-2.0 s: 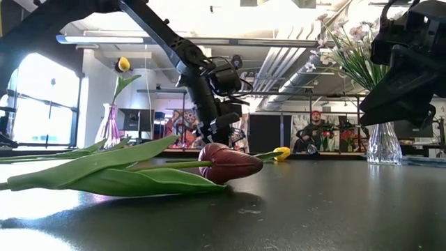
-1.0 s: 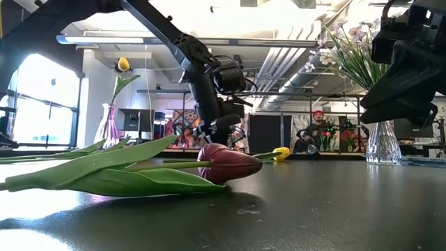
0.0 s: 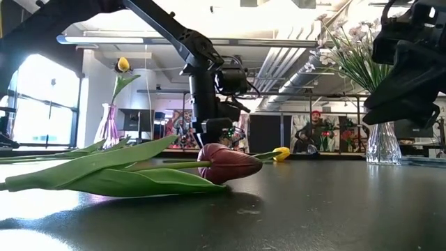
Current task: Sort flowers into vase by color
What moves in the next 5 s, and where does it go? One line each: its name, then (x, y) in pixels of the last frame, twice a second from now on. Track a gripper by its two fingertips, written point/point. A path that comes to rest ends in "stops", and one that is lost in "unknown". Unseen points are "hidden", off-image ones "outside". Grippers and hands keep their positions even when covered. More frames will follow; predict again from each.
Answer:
yellow tulip: (244, 158) (244, 158) (244, 158) (244, 158) (244, 158) (237, 160) (263, 110) (289, 59) (291, 38) (292, 29) (295, 41)
left gripper: (211, 160)/(206, 157) (212, 159)/(206, 156) (201, 161)/(194, 158) (198, 162)/(194, 160) (197, 162)/(195, 161) (175, 163)/(173, 162) (214, 126)/(211, 127) (252, 89)/(249, 92) (267, 66)/(264, 71) (272, 58)/(270, 63) (272, 61)/(269, 69)
right gripper: (363, 104)/(363, 120) (374, 100)/(371, 117) (375, 101)/(372, 118) (384, 100)/(378, 117) (385, 101)/(379, 119) (385, 101)/(379, 119) (359, 88)/(359, 104) (333, 75)/(339, 90) (301, 42)/(303, 58) (286, 27)/(286, 39) (283, 46)/(283, 53)

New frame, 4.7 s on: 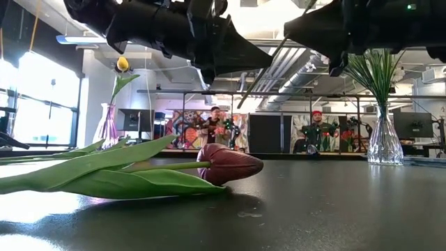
yellow tulip: (292, 29) (297, 49) (301, 68) (303, 76) (305, 79) (303, 73) (293, 68) (280, 70) (219, 58) (158, 46) (124, 40)
left gripper: (272, 58)/(270, 63) (272, 63)/(268, 73) (272, 69)/(265, 82) (292, 71)/(285, 84) (306, 74)/(298, 87) (309, 73)/(303, 84) (304, 71)/(301, 77) (290, 72)/(287, 77) (227, 56)/(224, 60) (163, 40)/(161, 44) (128, 30)/(125, 34)
right gripper: (284, 27)/(284, 34) (282, 59)/(283, 66) (279, 91)/(281, 97) (284, 107)/(286, 113) (286, 114)/(288, 119) (281, 106)/(284, 112) (277, 105)/(280, 111) (278, 112)/(282, 118) (279, 110)/(283, 119) (280, 109)/(284, 120) (282, 109)/(287, 120)

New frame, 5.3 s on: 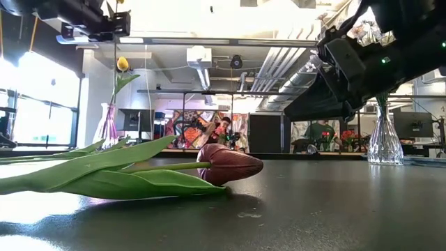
yellow tulip: (115, 38) (114, 59) (113, 79) (112, 87) stops
yellow tulip: (85, 151) (85, 151) (85, 151) (85, 151) (85, 151) (85, 151) (85, 151) (85, 151) (86, 151) (96, 153) (99, 155)
left gripper: (118, 27)/(116, 30) (117, 42)/(114, 45) (120, 63)/(107, 72) (114, 75)/(99, 79) (106, 86)/(95, 90) (100, 127)/(91, 135) (98, 151)/(86, 154) (97, 155)/(86, 155) (91, 158)/(86, 157) (114, 149)/(109, 150) (113, 155)/(107, 154)
right gripper: (284, 110)/(289, 120) (281, 112)/(286, 121) (281, 113)/(286, 122) (281, 115)/(287, 124) (283, 117)/(289, 127) (286, 118)/(291, 129) stops

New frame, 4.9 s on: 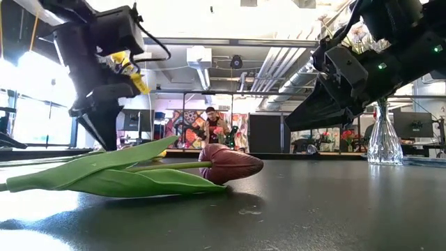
yellow tulip: (99, 155) (99, 155) (122, 144) (145, 83) (138, 54) (118, 44) (114, 56) (118, 78) (120, 85) stops
left gripper: (115, 153)/(109, 153) (105, 160)/(97, 159) (129, 146)/(125, 146) (156, 78)/(152, 79) (145, 44)/(142, 47) (125, 34)/(121, 37) (118, 47)/(115, 50) (123, 68)/(119, 71) (134, 56)/(123, 57) (137, 55)/(134, 59) (134, 106)/(130, 109)
right gripper: (285, 120)/(291, 130) (286, 121)/(291, 132) (286, 121)/(291, 132) (286, 121)/(291, 132) (288, 122)/(293, 132) (292, 127)/(298, 137) (289, 128)/(294, 137) (289, 128)/(294, 136) (290, 129)/(296, 138) (291, 130)/(297, 139) (292, 130)/(298, 142)

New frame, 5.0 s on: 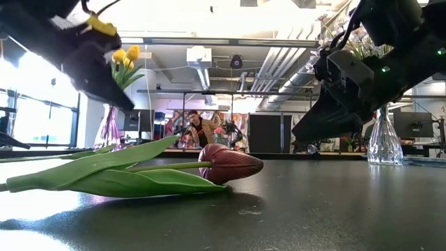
dark red tulip: (77, 155) (77, 155) (77, 155) (77, 155) (77, 155) (77, 155) (77, 155) (74, 154) (84, 153) (105, 104) hidden
left gripper: (134, 106)/(130, 109) (125, 134)/(121, 138) (133, 138)/(128, 144) (128, 158)/(114, 160) (125, 152)/(117, 153) (118, 157)/(108, 156) (87, 160)/(80, 158) (70, 158)/(66, 157) (81, 158)/(78, 157) (116, 100)/(112, 103) outside
right gripper: (292, 130)/(298, 142) (294, 131)/(300, 143) (290, 126)/(296, 137) (292, 128)/(298, 139) (297, 136)/(303, 146) (298, 139)/(306, 148) (299, 141)/(306, 150) (296, 140)/(304, 149) (296, 140)/(304, 149) (297, 141)/(305, 150) (293, 135)/(301, 145)

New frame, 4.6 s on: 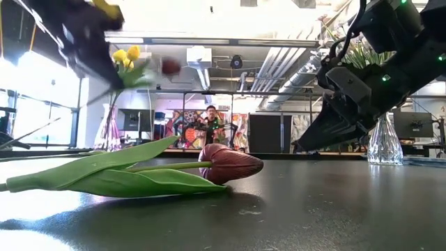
right gripper: (298, 142)/(305, 151) (292, 134)/(300, 143) (287, 126)/(295, 136) (285, 123)/(293, 133) (287, 125)/(294, 135) (289, 125)/(297, 136) (294, 124)/(301, 136) (295, 121)/(303, 133) (294, 117)/(301, 130) (293, 116)/(301, 130) (293, 124)/(300, 136)

